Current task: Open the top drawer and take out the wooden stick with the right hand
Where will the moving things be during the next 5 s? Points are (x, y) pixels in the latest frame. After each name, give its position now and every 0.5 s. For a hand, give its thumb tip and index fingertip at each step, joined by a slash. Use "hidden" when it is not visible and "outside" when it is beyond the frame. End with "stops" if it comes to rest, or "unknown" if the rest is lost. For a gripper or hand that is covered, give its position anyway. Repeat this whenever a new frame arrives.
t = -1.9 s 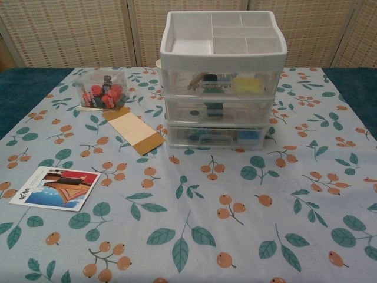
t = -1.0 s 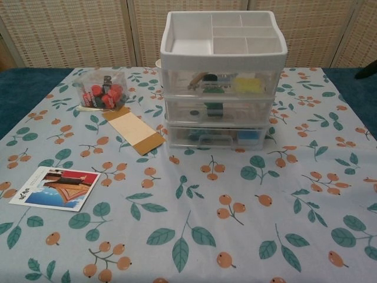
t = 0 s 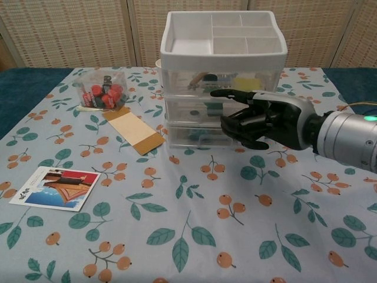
clear plastic drawer: (220, 72) (220, 72) (219, 73) (218, 78) (220, 85) (221, 88) (221, 88) (221, 89) (221, 96) (221, 106) (221, 110)
wooden stick with red tip: (197, 78) (197, 78) (195, 80) (194, 85) (196, 89) (197, 90) (197, 90) (197, 90) (196, 96) (195, 105) (195, 108)
right robot hand: (243, 144)/(211, 94) (235, 141)/(204, 93) (232, 140)/(198, 96) (234, 147)/(196, 103) (245, 156)/(203, 109) (262, 155)/(210, 103) (288, 121)/(224, 69) (298, 126)/(236, 91) (307, 134)/(240, 108) (313, 133)/(240, 91) (280, 91)/(225, 57)

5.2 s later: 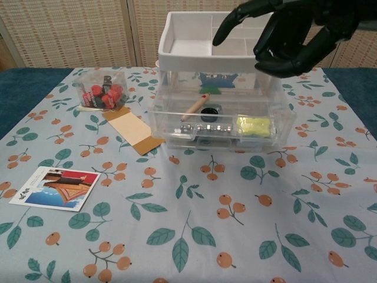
right robot hand: (256, 66)/(215, 44) (222, 86)/(198, 73) (215, 98)/(194, 85) (211, 105)/(192, 94) (203, 111)/(190, 102) (206, 111)/(194, 106) (200, 112)/(186, 105) (198, 112)/(189, 106) (204, 108)/(194, 102) (213, 103)/(198, 96) (214, 107)/(201, 101)

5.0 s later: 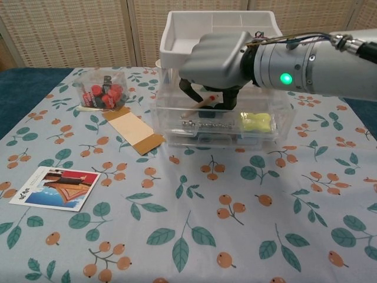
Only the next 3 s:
wooden stick with red tip: (199, 106) (200, 100) (224, 68) (297, 67) (375, 124) (323, 152) (294, 165)
right robot hand: (214, 107)/(201, 101) (210, 97)/(205, 92) (234, 70)/(229, 61) (305, 74)/(302, 61) (376, 131)/(376, 119) (329, 156)/(326, 147) (353, 120)/(335, 98)

